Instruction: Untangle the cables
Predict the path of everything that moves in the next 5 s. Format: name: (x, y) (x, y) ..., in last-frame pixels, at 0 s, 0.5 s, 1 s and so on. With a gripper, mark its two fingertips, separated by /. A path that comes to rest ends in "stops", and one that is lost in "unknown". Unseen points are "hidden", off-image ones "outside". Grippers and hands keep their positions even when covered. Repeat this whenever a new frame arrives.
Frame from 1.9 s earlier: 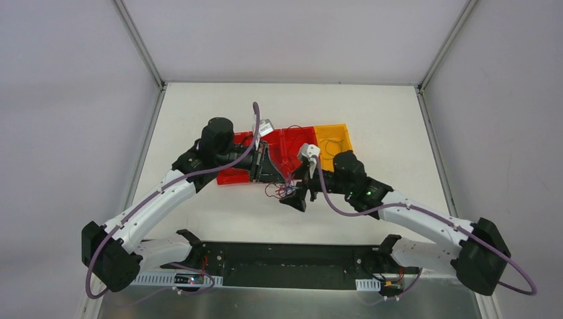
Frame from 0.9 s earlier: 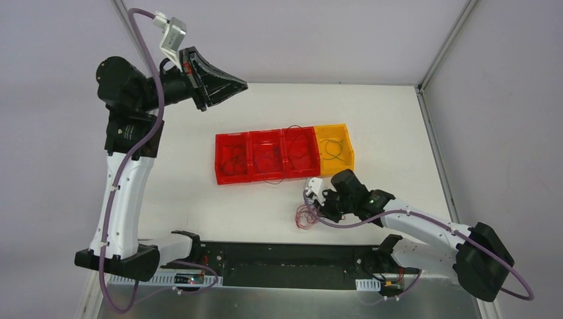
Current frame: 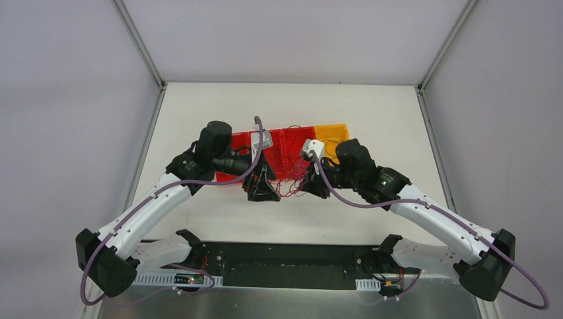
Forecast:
red cable: (289, 184) (296, 174) (299, 170) (296, 161) (284, 138) (271, 112) (274, 107) (271, 96) (253, 82) (236, 72) (241, 71)
blue cable: (300, 179) (302, 175) (316, 175) (344, 184) (333, 190) (310, 195) (283, 192) (286, 193) (292, 202) (300, 211) (328, 213)
thin dark purple cable: (299, 185) (301, 181) (313, 178) (341, 181) (340, 190) (330, 202) (302, 189) (306, 189) (305, 195) (306, 202) (334, 204)
robot's left gripper: (278, 178)/(281, 197) (295, 190)/(295, 191) (288, 175)/(288, 175) (279, 147)/(279, 147) (261, 89)/(261, 90) (264, 56)/(264, 56) (281, 69)/(281, 69) (274, 45)/(274, 45) outside outside outside
robot's right gripper: (299, 187)/(299, 187) (299, 187)/(300, 186) (315, 181)/(315, 181) (338, 180)/(338, 180) (369, 212)/(369, 211) (369, 220)/(379, 207) (334, 180)/(347, 163) (274, 176)/(284, 161) (295, 200)/(297, 196) (311, 205)/(311, 202) (336, 207)/(336, 205)

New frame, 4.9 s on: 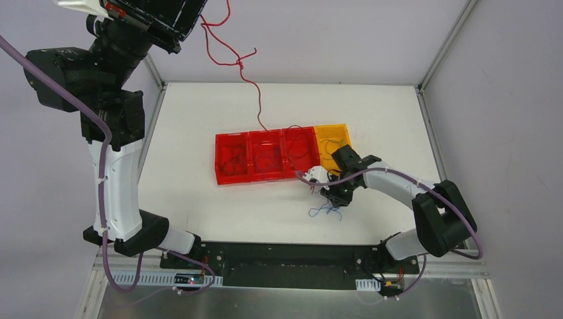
red cable: (241, 70) (251, 82) (262, 103) (259, 111) (262, 106) (273, 107) (280, 110) (289, 106) (295, 106) (298, 127) (300, 148)
thin dark purple cable: (332, 202) (345, 216) (343, 218) (337, 217) stops
robot's left gripper: outside outside (258, 62)/(258, 62) (261, 68)/(261, 68) (262, 64)/(263, 64) (269, 64)/(269, 64) (275, 63)/(275, 63) (281, 66)/(281, 66) (299, 77)/(300, 77) (303, 118)/(303, 118) (296, 136)/(297, 137)
robot's right gripper: (334, 206)/(334, 203) (346, 222)/(350, 208) (332, 204)/(342, 184) (286, 191)/(298, 174) (268, 159)/(268, 159) (273, 150)/(289, 134) (286, 132)/(286, 132) (299, 102)/(299, 102) (307, 91)/(307, 91) (304, 123)/(304, 123) (308, 142)/(317, 139)

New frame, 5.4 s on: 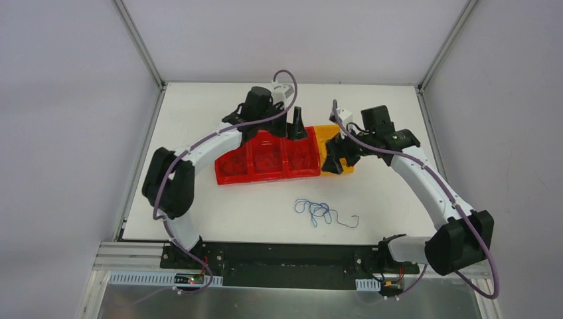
blue cable: (316, 211) (316, 211) (315, 210) (310, 210) (311, 211) (311, 211) (309, 208) (297, 198) (287, 188) (262, 220) (261, 221)
thin dark purple cable: (336, 216) (336, 216) (333, 214) (324, 205) (333, 205) (333, 205) (321, 200) (305, 185) (298, 164) (293, 103) (325, 140)
robot's left gripper: (290, 129)/(308, 134) (259, 128)/(276, 142) (252, 138)/(271, 152) (261, 154)/(272, 175) (277, 182)/(280, 206) (269, 182)/(274, 208) (266, 180)/(272, 206) (280, 172)/(287, 198) (297, 172)/(301, 183) (276, 200)/(276, 201) (260, 201)/(263, 227)
robot's right gripper: (322, 169)/(335, 157) (338, 222)/(343, 209) (336, 212)/(338, 209) (329, 199)/(329, 199) (326, 206)/(328, 195) (331, 213)/(333, 203) (327, 197)/(327, 197) (312, 173)/(312, 173) (300, 144)/(300, 144) (313, 114)/(313, 114) (323, 132)/(323, 132)

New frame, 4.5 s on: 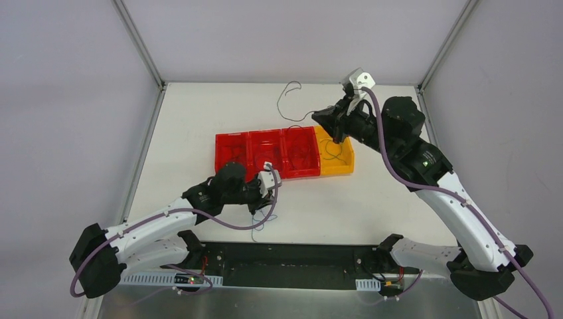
blue cable: (262, 220) (261, 221) (263, 218) (289, 197) (331, 164) (334, 148) (333, 149) (333, 149) (333, 149) (334, 147) (335, 140)
thin dark purple cable: (293, 103) (325, 140) (329, 130) (349, 114) (369, 95) (378, 91) (364, 96) (327, 114) (285, 145) (271, 158) (274, 161)
robot's left gripper: (276, 200)/(276, 201) (261, 200)/(264, 226) (266, 209)/(266, 217) (304, 187)/(304, 187) (349, 129)/(349, 129) (348, 125)/(348, 126) (334, 116)/(343, 136) (246, 101)/(264, 115) (216, 121)/(239, 130) (204, 132)/(230, 140) (204, 138)/(229, 147)
robot's right gripper: (313, 114)/(313, 114) (323, 132)/(323, 132) (337, 126)/(337, 126) (360, 109)/(360, 109) (384, 87)/(384, 87) (393, 84)/(393, 84) (384, 86)/(384, 86) (330, 109)/(330, 109) (279, 136)/(279, 136) (266, 146)/(266, 146) (256, 145)/(260, 145)

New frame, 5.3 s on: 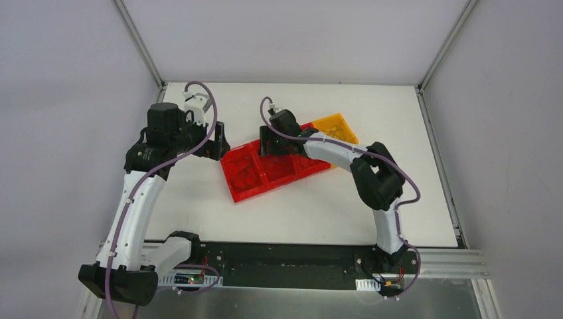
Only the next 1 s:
robot's left gripper: (204, 138)/(229, 146) (209, 142)/(233, 146) (200, 171)/(225, 175)
robot's right gripper: (259, 152)/(273, 151) (281, 126)/(302, 122) (337, 146)/(359, 146)

